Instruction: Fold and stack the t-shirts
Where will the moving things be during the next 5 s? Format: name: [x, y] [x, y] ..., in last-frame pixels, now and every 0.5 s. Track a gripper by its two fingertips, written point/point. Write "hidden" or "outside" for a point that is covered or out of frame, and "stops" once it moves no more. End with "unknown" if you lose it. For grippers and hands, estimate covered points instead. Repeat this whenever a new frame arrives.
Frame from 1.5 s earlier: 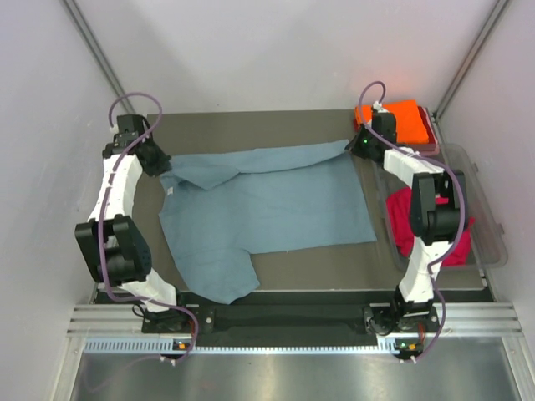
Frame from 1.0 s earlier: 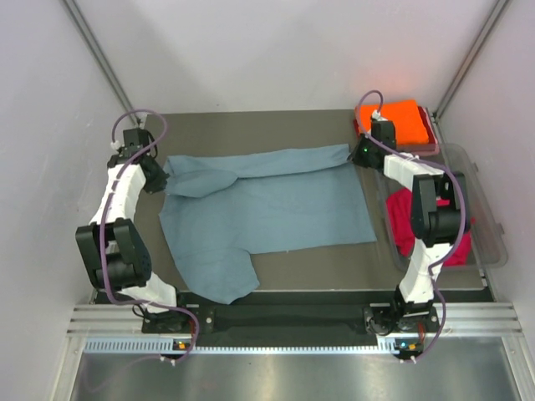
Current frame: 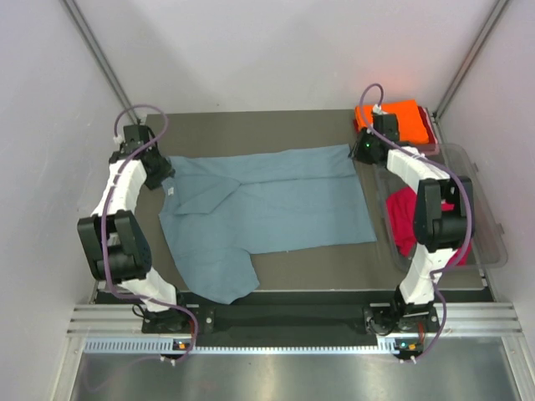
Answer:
robot's left gripper: [162, 185]/[171, 177] [171, 165]/[180, 159] [179, 167]/[179, 167] [174, 173]/[177, 171] [162, 171]/[168, 166] [155, 173]/[155, 173] [167, 175]/[167, 175] stops
robot's right gripper: [349, 156]/[353, 158] [334, 150]/[338, 151] [323, 159]/[327, 160] [325, 159]/[329, 160] [320, 155]/[325, 156] [255, 173]/[264, 177] [225, 201]/[234, 205] [213, 203]/[220, 206] [215, 203]/[215, 203] [213, 201]/[213, 201] [217, 194]/[217, 194]

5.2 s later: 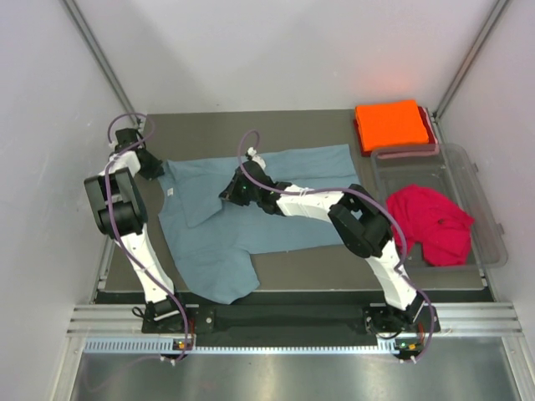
robot's left gripper: [162, 173]/[162, 173] [160, 172]/[160, 172] [151, 168]/[151, 168] [174, 154]/[174, 154] [173, 175]/[173, 175] [169, 167]/[169, 167] [168, 156]/[168, 156] [154, 157]/[160, 153] [171, 195]/[176, 190] [177, 206]/[183, 202] [186, 207]/[190, 203]
robot's right gripper: [221, 196]/[221, 196] [228, 204]/[228, 204] [228, 206]/[228, 206] [229, 208]/[229, 208] [249, 200]/[255, 201] [283, 160]/[286, 162] [308, 158]/[311, 159] [305, 152]/[311, 154] [275, 162]/[282, 164] [240, 190]/[249, 192] [228, 198]/[238, 201]

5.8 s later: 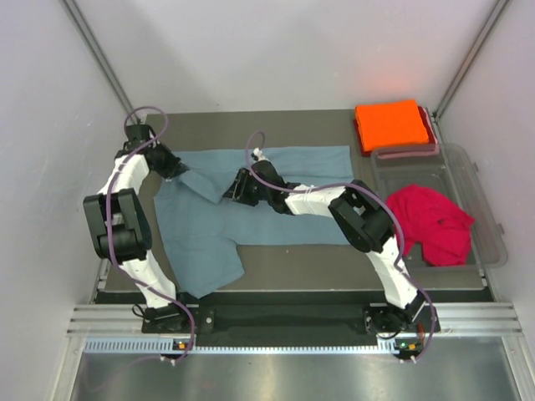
robot's left gripper: [188, 169]/[188, 169] [188, 162]/[188, 162] [186, 163]/[186, 163] [186, 164]/[186, 164] [187, 167]/[187, 167] [187, 172]/[187, 172] [184, 175]/[184, 175] [183, 193]/[183, 193] [183, 206]/[183, 206] [181, 218]/[181, 218] [164, 194]/[169, 189]
robot's right gripper: [223, 197]/[231, 199] [220, 195]/[227, 197] [220, 194]/[226, 196] [217, 195]/[223, 198] [217, 195]/[221, 197] [220, 197]/[220, 197] [229, 199]/[229, 199] [235, 202]/[235, 202] [234, 201]/[234, 201] [232, 202]/[232, 202] [242, 205]/[247, 206]

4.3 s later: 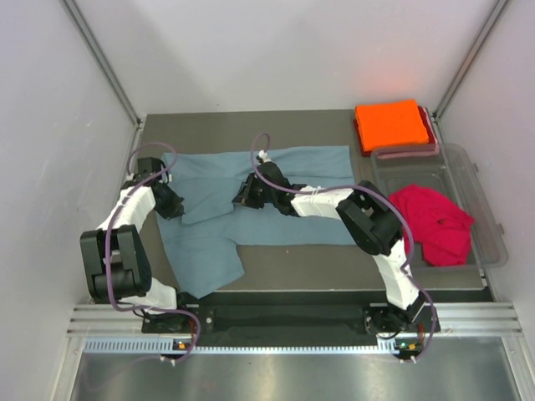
robot's left gripper: [182, 213]/[182, 213] [177, 218]/[179, 216] [167, 168]/[171, 165] [173, 157]/[175, 155] [168, 144]/[170, 141] [161, 152]/[168, 147] [165, 162]/[170, 159] [169, 150]/[169, 150] [160, 152]/[168, 146] [145, 184]/[154, 175] [167, 252]/[172, 243]
robot's right gripper: [234, 201]/[234, 201] [233, 205]/[234, 205] [270, 182]/[275, 184] [316, 161]/[320, 162] [333, 156]/[337, 158] [332, 155]/[337, 157] [331, 155]/[336, 157] [332, 155]/[337, 157] [333, 153]/[340, 155] [331, 151]/[345, 155] [327, 177]/[341, 181]

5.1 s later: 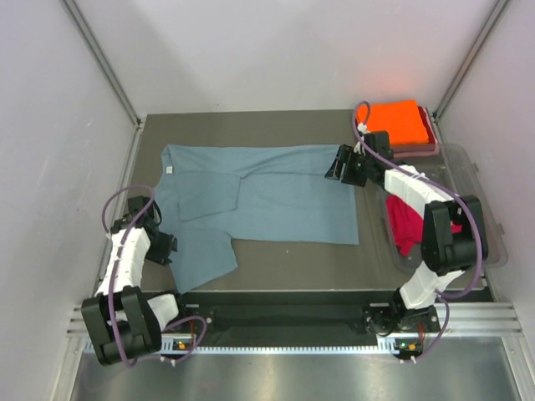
robot's left gripper: [170, 261]/[174, 252] [173, 269]/[178, 260] [174, 274]/[179, 266] [178, 267]/[178, 267] [180, 253]/[180, 253] [179, 231]/[179, 231] [183, 221]/[183, 221] [185, 216]/[185, 216] [184, 214]/[184, 214] stops
robot's right gripper: [326, 176]/[340, 180] [325, 175]/[339, 179] [325, 175]/[339, 179] [330, 173]/[345, 177] [328, 199]/[342, 204] [345, 203]/[357, 212] [350, 213]/[358, 223] [349, 227]/[356, 237] [351, 235]/[357, 245] [351, 238]/[357, 248] [357, 242]/[357, 242]

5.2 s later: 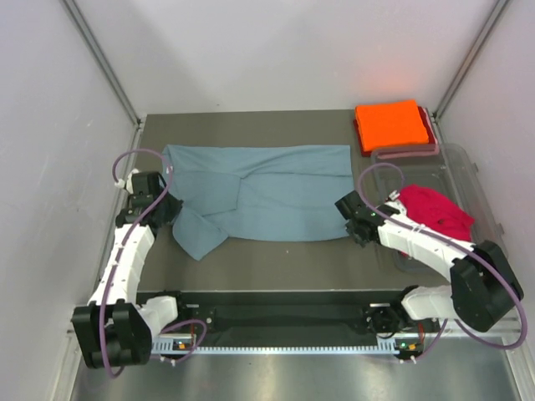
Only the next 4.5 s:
blue-grey t-shirt: [252, 195] [254, 187] [255, 180] [256, 178] stops
robot's left gripper: [181, 206]/[181, 206] [180, 188]/[180, 188] [182, 168]/[182, 168] [182, 159]/[182, 159] [180, 156]/[180, 156] [183, 157]/[183, 157] [184, 153]/[184, 153] [186, 153]/[187, 153] [174, 147]/[179, 143] [171, 179]/[174, 177]
robot's right gripper: [356, 231]/[356, 231] [352, 197]/[352, 197] [351, 185]/[351, 185] [355, 184]/[355, 184] [353, 178]/[353, 178] [353, 177]/[353, 177] [354, 177]/[354, 177] [351, 174]/[351, 174] [349, 163]/[354, 166] [330, 179]/[334, 181]

